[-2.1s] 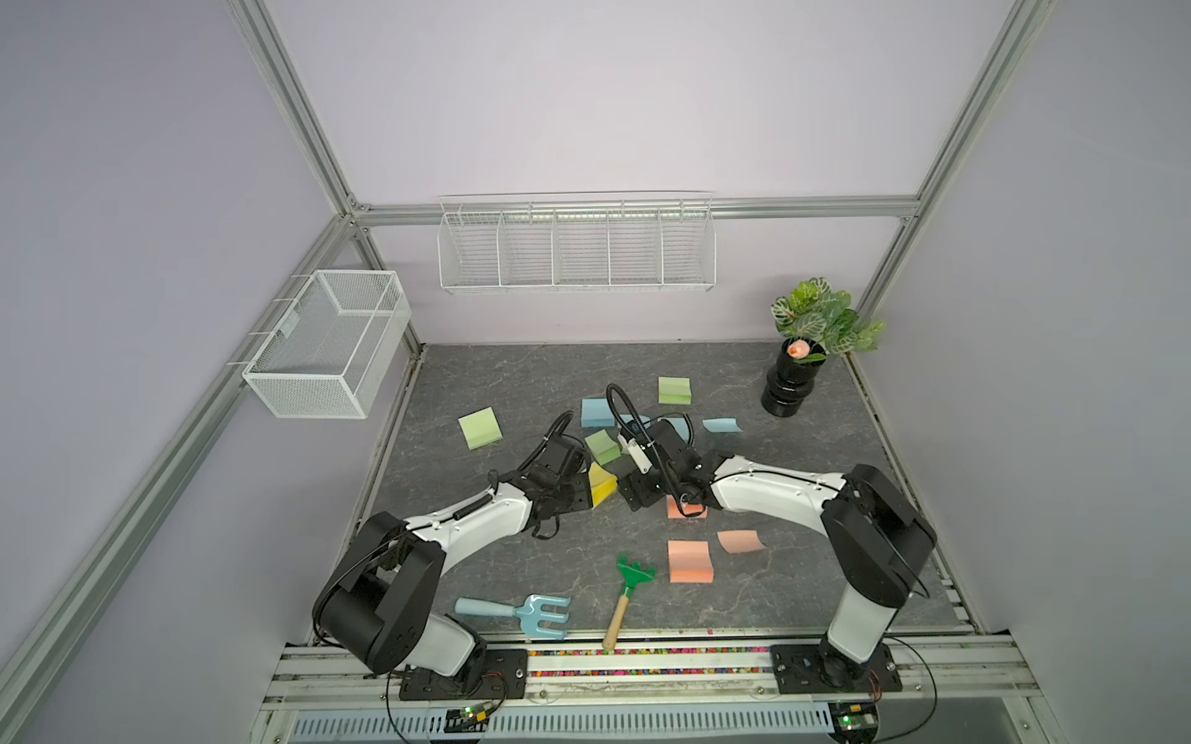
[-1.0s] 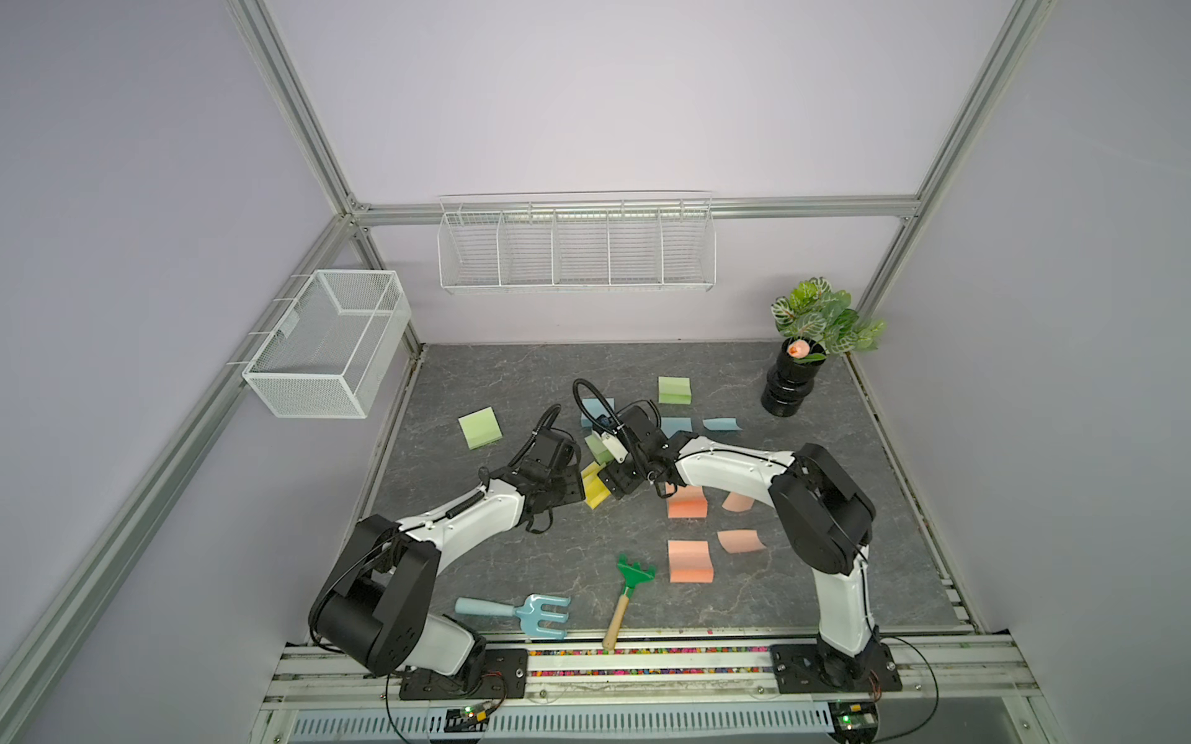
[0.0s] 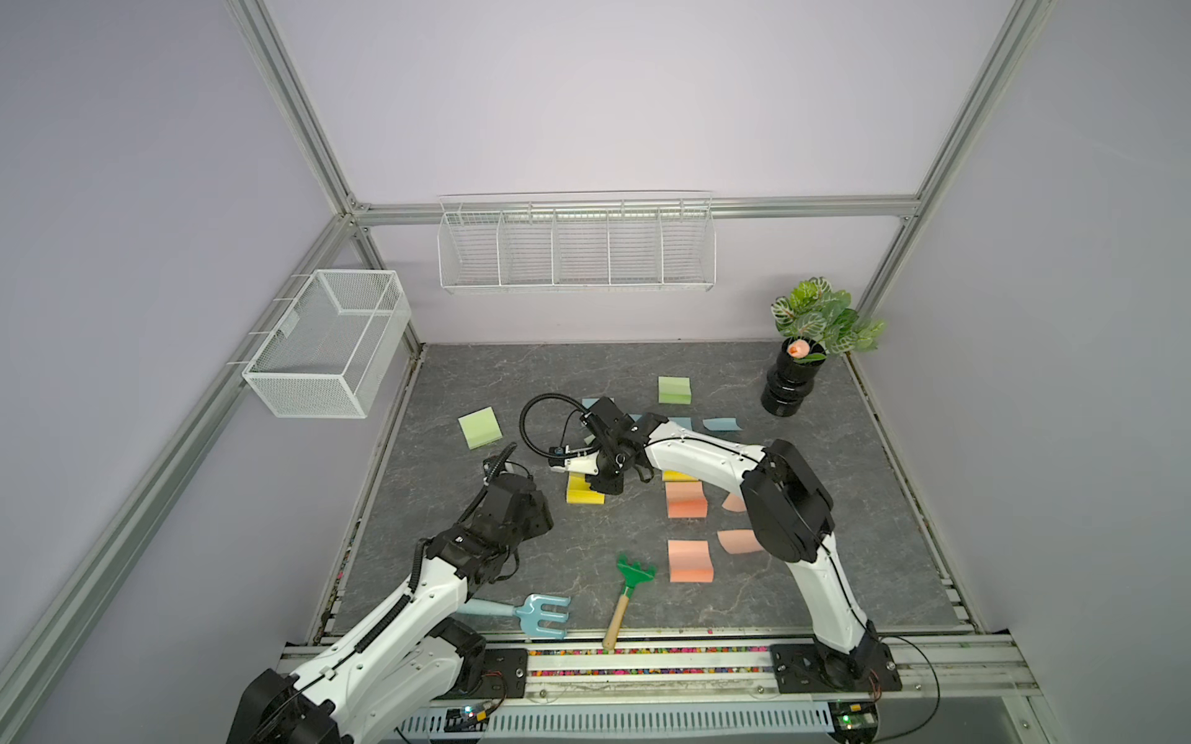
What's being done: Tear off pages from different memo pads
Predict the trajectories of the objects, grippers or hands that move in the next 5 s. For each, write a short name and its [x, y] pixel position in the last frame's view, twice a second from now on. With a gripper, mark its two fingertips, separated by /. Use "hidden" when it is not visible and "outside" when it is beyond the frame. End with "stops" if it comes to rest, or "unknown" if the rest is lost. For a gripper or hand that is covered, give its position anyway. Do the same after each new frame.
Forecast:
yellow memo pad: [586, 487] [584, 497] [595, 521] [597, 508] [573, 494] [543, 491] [514, 488] [510, 487] [520, 486] [545, 480] [568, 478]
yellow memo page: [586, 485] [584, 493] [597, 515] [606, 500] [612, 478] hidden hidden hidden hidden [636, 476] [636, 476]
robot's left gripper: [514, 512]/[545, 501] [543, 504]/[572, 498] [570, 505]/[591, 509] [580, 508]/[583, 509] [548, 491]/[551, 490] [512, 487]/[517, 485] [493, 493]/[498, 491] [500, 495]/[505, 493] [506, 491]/[511, 489] [528, 486]/[532, 483] [556, 481]/[560, 478]
robot's right gripper: [586, 478]/[586, 477] [591, 491]/[591, 490] [602, 513]/[602, 512] [615, 500]/[615, 499] [622, 474]/[623, 472] [636, 469]/[636, 468] [639, 484]/[639, 483] [643, 477]/[643, 476] [639, 487]/[639, 471] [640, 478]/[659, 438] [670, 484]/[703, 454]

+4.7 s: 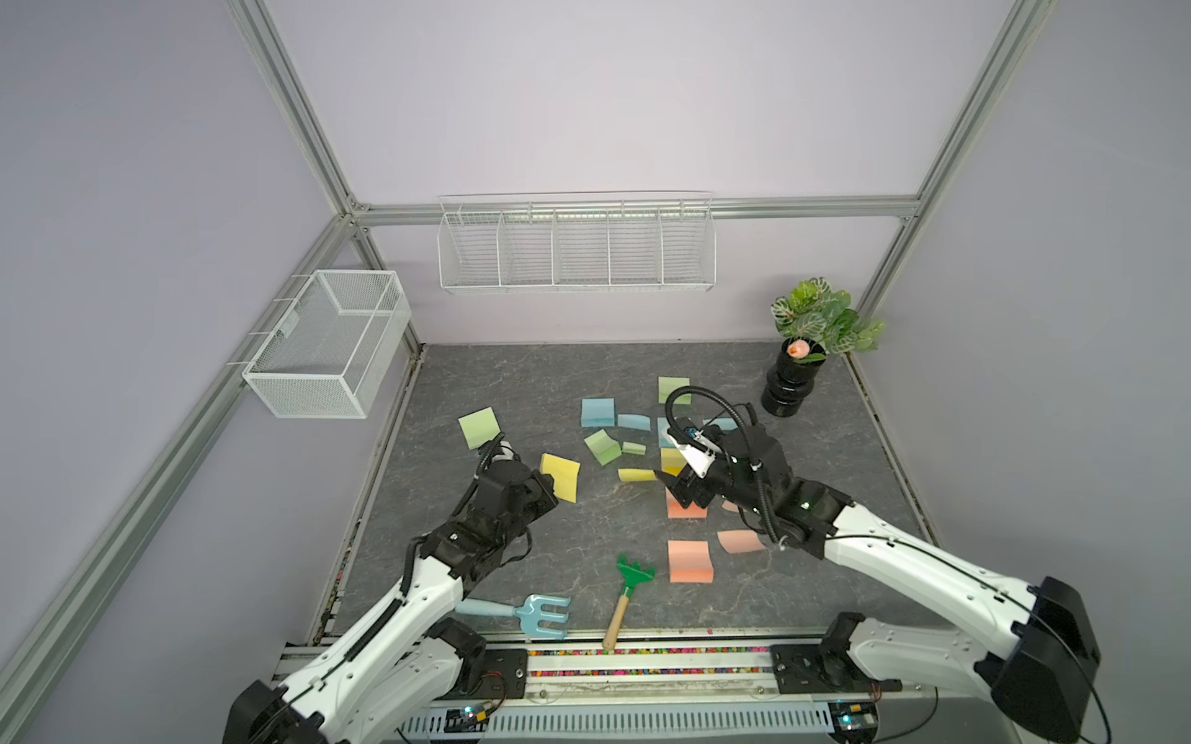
yellow memo pad: [558, 476] [575, 480] [587, 481] stops
light green memo pad: [480, 428] [480, 428] [480, 428] [480, 428] [481, 428] [483, 429] [486, 440] [497, 491] [533, 523] [563, 550] [568, 554]
light green memo page: [480, 428] [480, 428] [480, 428] [480, 428] [481, 428] [483, 429] [486, 440] [497, 491] [533, 523] [563, 550] [568, 554]
robot's left gripper: [546, 482]/[549, 479] [564, 484]/[567, 481] [573, 483]/[576, 480] [551, 487]/[571, 471] [452, 417]/[478, 395] [445, 419]/[473, 406] [469, 434]/[496, 422] [481, 488]/[506, 472] [533, 508]/[561, 499] [556, 539]/[583, 536] [562, 516]/[593, 517]
robot's right gripper: [657, 469]/[687, 434] [672, 486]/[705, 457] [681, 477]/[716, 450] [681, 477]/[716, 451] [677, 482]/[712, 455] stops

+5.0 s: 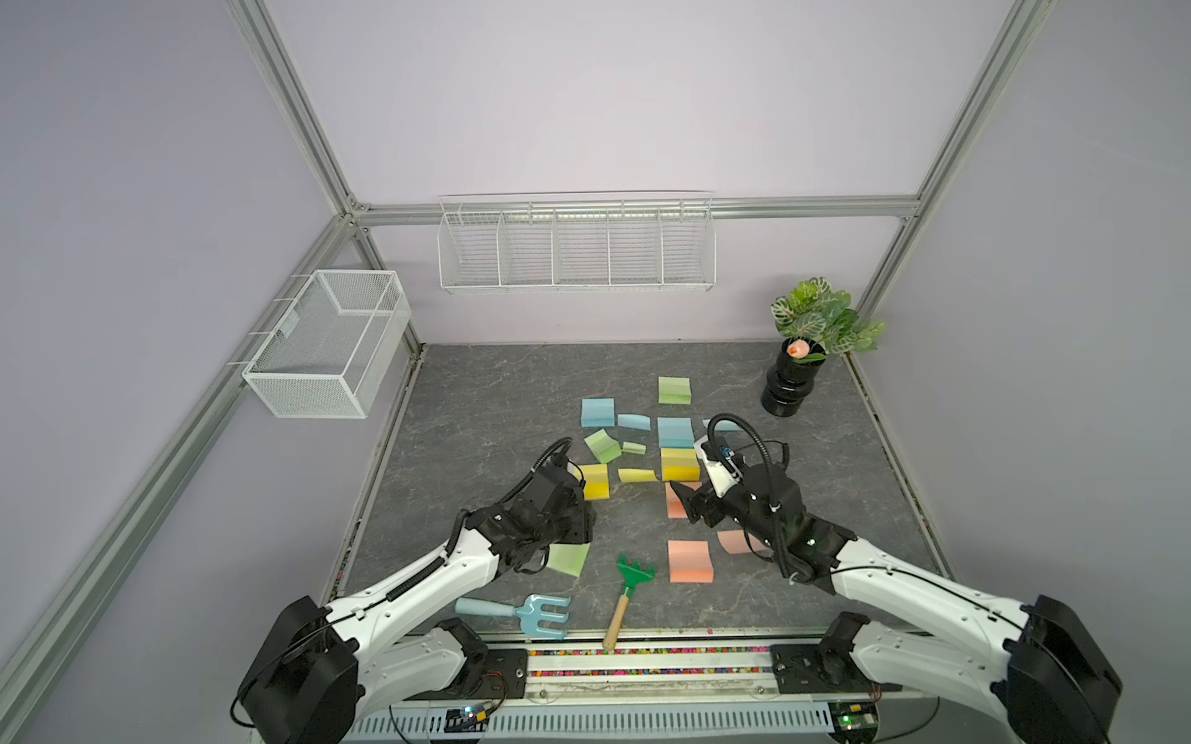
robot's left gripper: [565, 517]/[595, 517] [550, 553]/[580, 551] [552, 550]/[581, 549] [550, 552]/[578, 551] [550, 554]/[578, 553] [544, 552]/[571, 550] [537, 551]/[564, 548] [535, 549]/[563, 546] [533, 549]/[561, 546] [509, 543]/[537, 532] [483, 551]/[508, 533]
robot's right gripper: [673, 481]/[707, 457] [666, 487]/[699, 462] [661, 491]/[693, 465] [660, 491]/[692, 466] [660, 491]/[691, 465] [658, 492]/[689, 466] [608, 515]/[633, 483] [576, 521]/[600, 488] [570, 536]/[593, 500] [565, 544]/[577, 499] [565, 549]/[559, 515]

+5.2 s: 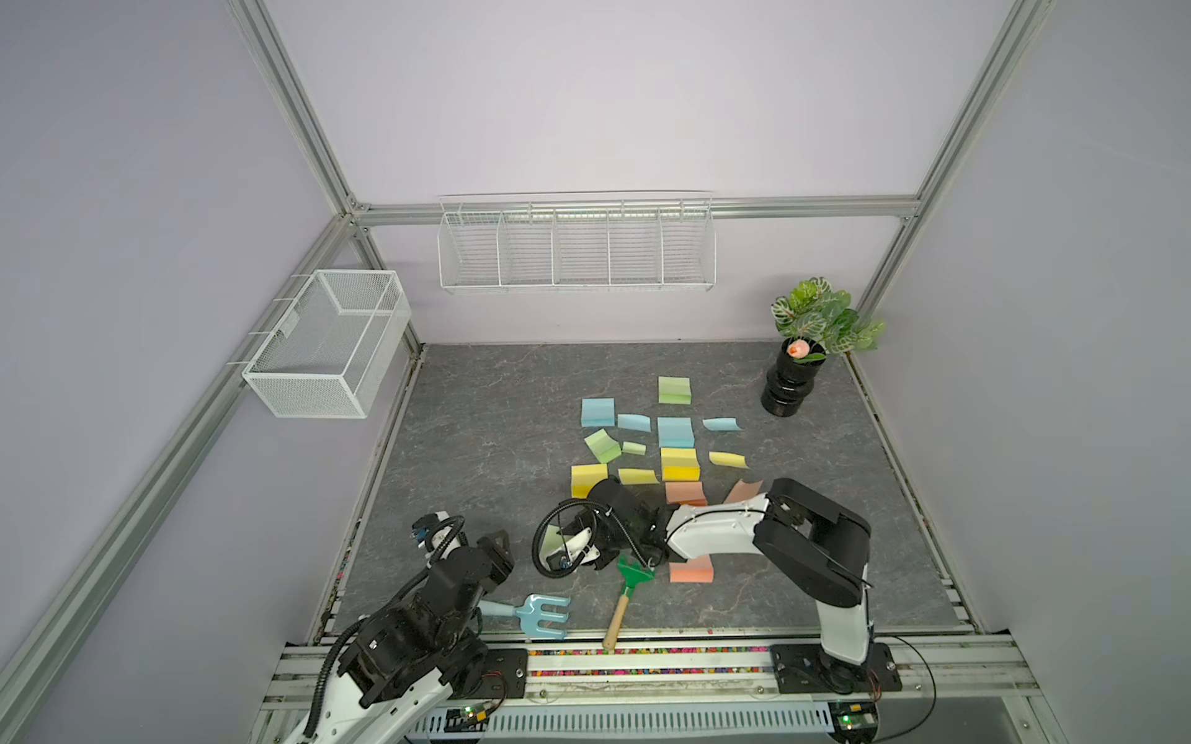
light green memo pad: [564, 549] [566, 545] [568, 528] [570, 531] [591, 538] stops
light green memo page: [564, 549] [566, 545] [568, 526] [572, 528] [592, 538] stops
robot's left gripper: [481, 552]/[506, 534] [493, 547]/[519, 531] [529, 530]/[559, 522] [549, 524]/[577, 523] [557, 527]/[583, 527] [512, 544]/[542, 534] stops
robot's right gripper: [563, 549]/[557, 531] [565, 535]/[565, 534] [572, 508]/[572, 507] [578, 518]/[578, 516] [575, 512]/[575, 510] [593, 521]/[602, 496] [590, 541]/[602, 519] [587, 542]/[600, 519] [589, 541]/[603, 518] [596, 531]/[610, 508] [594, 528]/[595, 527]

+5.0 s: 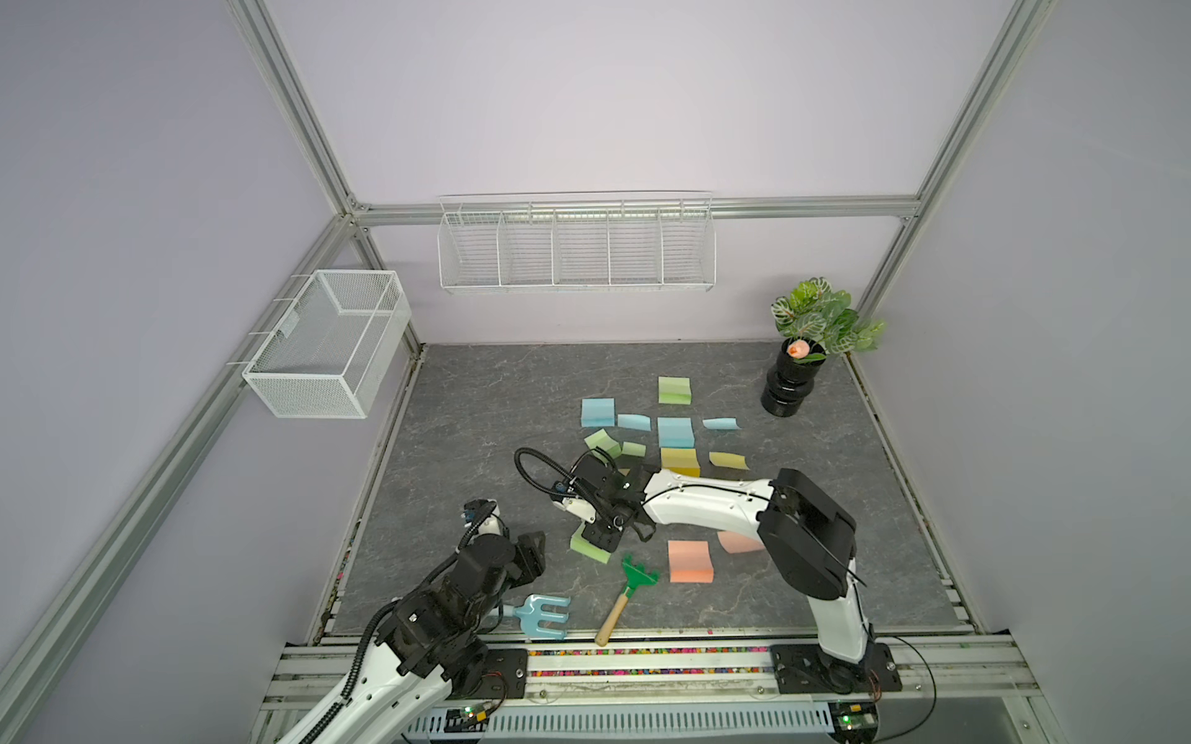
light green memo pad: [592, 539] [592, 513] [594, 547] [589, 537] [584, 526] [566, 530] [566, 530] [573, 531] [581, 532] [596, 530] [596, 530]
light green memo page: [592, 539] [592, 511] [595, 541] [602, 515] [608, 489] hidden hidden hidden [642, 521] stops
robot's left gripper: [512, 546]/[543, 536] [545, 540]/[576, 540] [571, 533]/[595, 541] [586, 537]/[596, 542] [575, 534]/[577, 535] [558, 537]/[561, 537] [558, 539]/[561, 538] [563, 536]/[566, 536] [573, 538]/[576, 537] [570, 533]/[593, 529] [531, 517]/[578, 503]
robot's right gripper: [594, 528]/[595, 527] [596, 509]/[597, 508] [600, 541]/[599, 539] [603, 523]/[602, 521] [610, 500]/[610, 499] [634, 482]/[635, 480] [640, 505]/[640, 502] [635, 536]/[639, 515] [639, 513]/[655, 474] [667, 504]/[698, 479] [710, 475]/[754, 481]

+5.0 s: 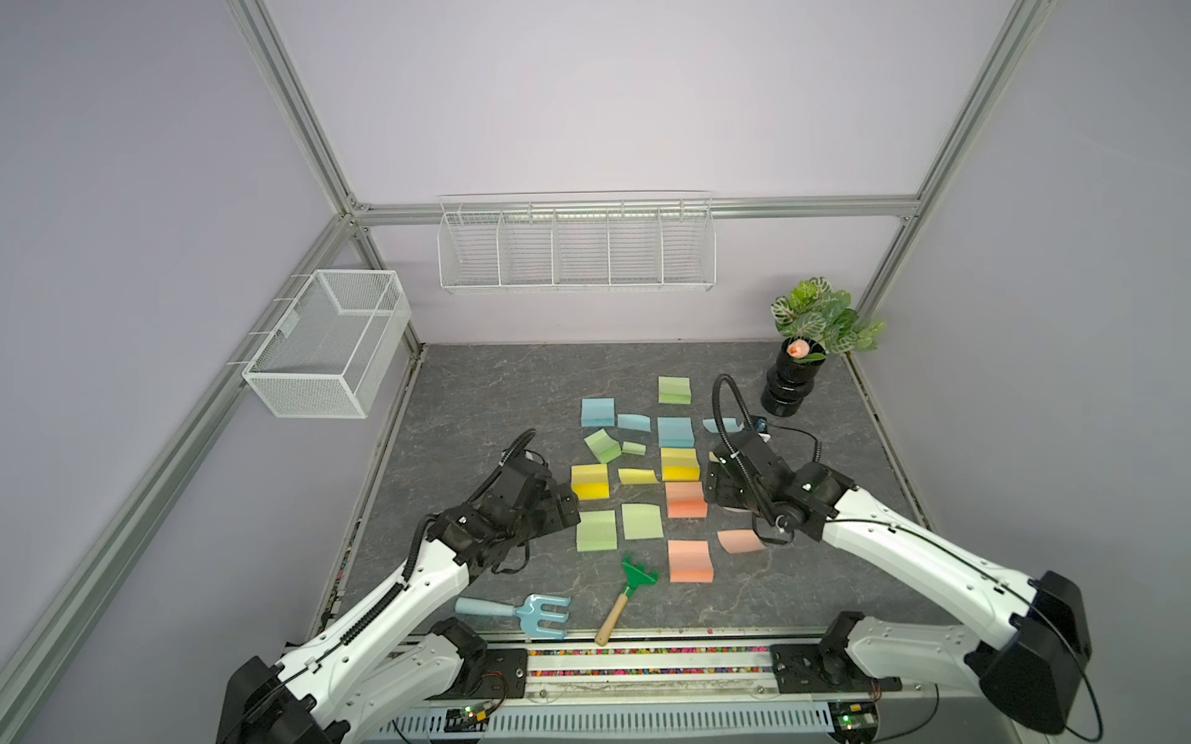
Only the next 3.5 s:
robot's left gripper: [529, 516]/[576, 501] [492, 508]/[542, 487] [494, 472]/[541, 455] [513, 467]/[562, 459] [485, 494]/[535, 488] [416, 485]/[465, 464] [441, 439]/[488, 428] [444, 442]/[490, 432]
robot's right gripper: [711, 475]/[755, 481] [721, 479]/[767, 480] [756, 442]/[801, 441] [790, 444]/[833, 449] [779, 439]/[819, 441] stops

